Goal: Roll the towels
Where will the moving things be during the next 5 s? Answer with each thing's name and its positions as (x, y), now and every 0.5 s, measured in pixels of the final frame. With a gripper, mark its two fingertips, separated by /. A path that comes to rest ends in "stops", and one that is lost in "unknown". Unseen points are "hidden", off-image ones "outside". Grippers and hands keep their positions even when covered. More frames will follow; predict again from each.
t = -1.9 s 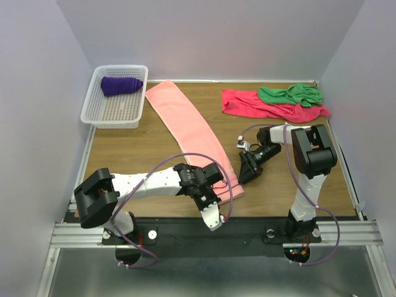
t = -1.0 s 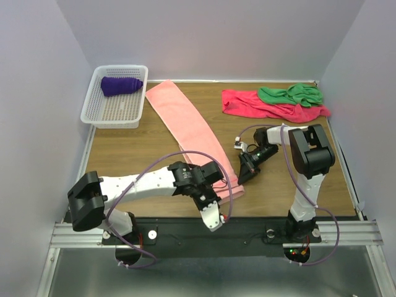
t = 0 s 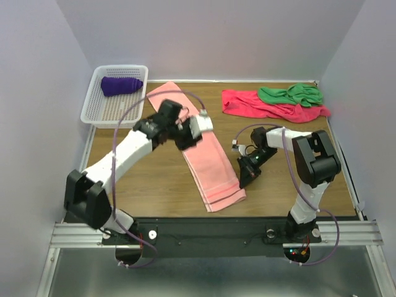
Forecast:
light pink towel: (198, 146) (197, 148) (199, 148) (203, 147) (203, 146) (203, 145) (204, 145) (204, 145) (204, 145) (205, 145) (207, 147)
robot's left gripper: (195, 138)/(197, 147) (186, 115)/(189, 116) (189, 113)/(192, 113) (203, 108)/(212, 113) (166, 67)/(185, 80) (202, 182)/(202, 193) (213, 206)/(210, 217) (215, 204)/(213, 214) (217, 200)/(215, 212) (220, 201)/(218, 213) (221, 208)/(221, 208)
robot's right gripper: (240, 188)/(240, 188) (236, 192)/(236, 192) (233, 194)/(233, 194) (227, 196)/(227, 196) (228, 185)/(235, 180) (233, 163)/(243, 159) (235, 161)/(246, 158) (237, 160)/(248, 157) stops

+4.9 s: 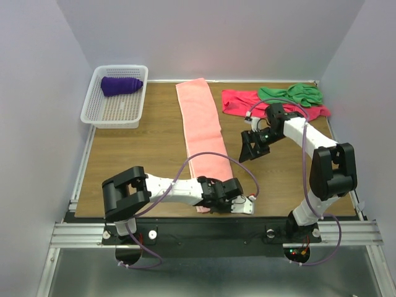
light pink towel: (206, 145) (211, 155) (207, 142) (207, 140) (207, 138) (206, 137) (206, 137) (206, 138) stops
robot's left gripper: (221, 207)/(221, 207) (228, 209)/(228, 209) (219, 161)/(219, 161) (215, 150)/(215, 150) (217, 146)/(217, 146) (216, 146)/(216, 146) (215, 124)/(215, 133) (198, 127)/(201, 136) (205, 181)/(204, 193) (207, 176)/(205, 189) (209, 177)/(206, 191)
robot's right gripper: (239, 161)/(249, 159) (239, 155)/(249, 152) (240, 153)/(250, 150) (241, 152)/(251, 150) (242, 153)/(251, 151) (242, 154)/(252, 152) (243, 154)/(252, 152) (235, 156)/(240, 156) (219, 180)/(224, 180) (223, 163)/(232, 159) (237, 140)/(250, 134)

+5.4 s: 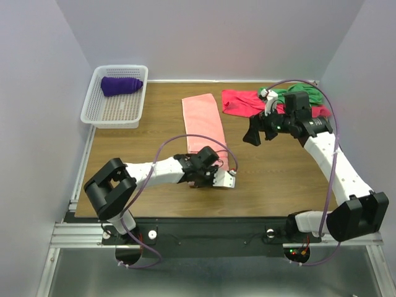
robot's left gripper: (208, 181)/(208, 181) (209, 177)/(209, 177) (208, 176)/(208, 176) (209, 176)/(209, 176) (209, 175)/(209, 175) (208, 174)/(208, 175) (205, 166)/(205, 170) (180, 141)/(182, 149) (192, 152)/(192, 174) (207, 161)/(206, 180) (211, 167)/(209, 185)
robot's right gripper: (243, 138)/(257, 129) (250, 145)/(263, 129) (246, 167)/(253, 147) (225, 180)/(225, 160) (216, 180)/(219, 162) (216, 182)/(218, 172) (220, 174)/(220, 174) (220, 170)/(220, 170) stops

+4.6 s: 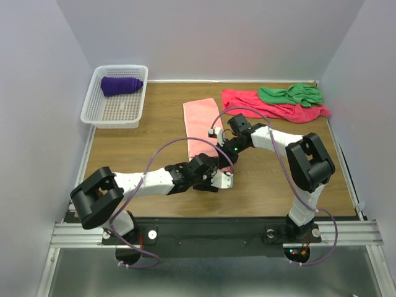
robot's left gripper: (207, 161)/(206, 179) (211, 166)/(209, 184) (208, 165)/(208, 177) (213, 177)/(212, 181) (211, 174)/(211, 177) (212, 174)/(211, 177) (211, 173)/(212, 177) (211, 173)/(211, 177) (204, 160)/(204, 170) (154, 109)/(164, 122) (156, 117)/(168, 138)
robot's right gripper: (219, 167)/(219, 167) (220, 168)/(220, 167) (221, 168)/(221, 167) (241, 138)/(251, 128) (251, 143)/(260, 128) (234, 178)/(236, 159) (219, 184)/(220, 166) (221, 185)/(223, 169) (218, 176)/(218, 176) (215, 178)/(215, 177) (214, 176)/(214, 176)

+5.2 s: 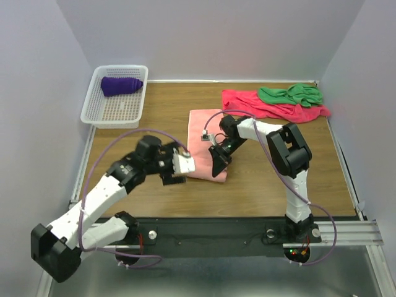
robot's left gripper: (178, 152)/(181, 174) (202, 162)/(199, 183) (203, 164)/(198, 183) (201, 176)/(199, 184) (207, 170)/(206, 177) (207, 170)/(207, 175) (208, 170)/(207, 174) (207, 170)/(207, 174) (207, 170)/(207, 174) (201, 165)/(200, 174) (163, 130)/(168, 144)
robot's right gripper: (213, 176)/(213, 176) (211, 175)/(211, 175) (211, 175)/(212, 175) (216, 151)/(220, 150) (240, 132)/(247, 124) (242, 153)/(250, 134) (219, 175)/(221, 154) (216, 184)/(218, 163) (215, 182)/(218, 163) (216, 172)/(216, 169) (215, 170)/(215, 167)

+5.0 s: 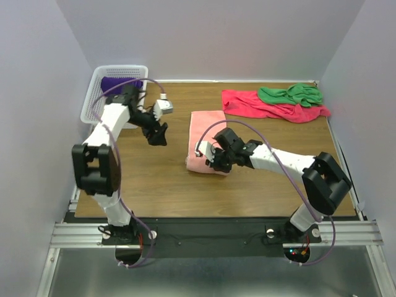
light pink towel: (208, 143) (208, 144) (208, 145) (208, 143) (210, 144) (209, 140) (209, 142) (208, 144) (208, 143) (206, 146) (200, 149)
robot's left gripper: (163, 130)/(168, 144) (183, 149)/(184, 171) (201, 157)/(197, 177) (203, 164)/(201, 170) (205, 163)/(204, 168) (206, 159)/(206, 163) (207, 163)/(208, 167) (207, 164)/(208, 168) (204, 160)/(204, 167) (152, 115)/(163, 129) (149, 117)/(162, 133)
robot's right gripper: (215, 170)/(215, 167) (211, 170)/(212, 168) (210, 169)/(211, 167) (212, 168)/(214, 163) (233, 124)/(241, 116) (241, 138)/(250, 121) (217, 177)/(217, 154) (217, 177)/(218, 156) (216, 163)/(216, 162) (213, 165)/(213, 164) (205, 168)/(206, 167)

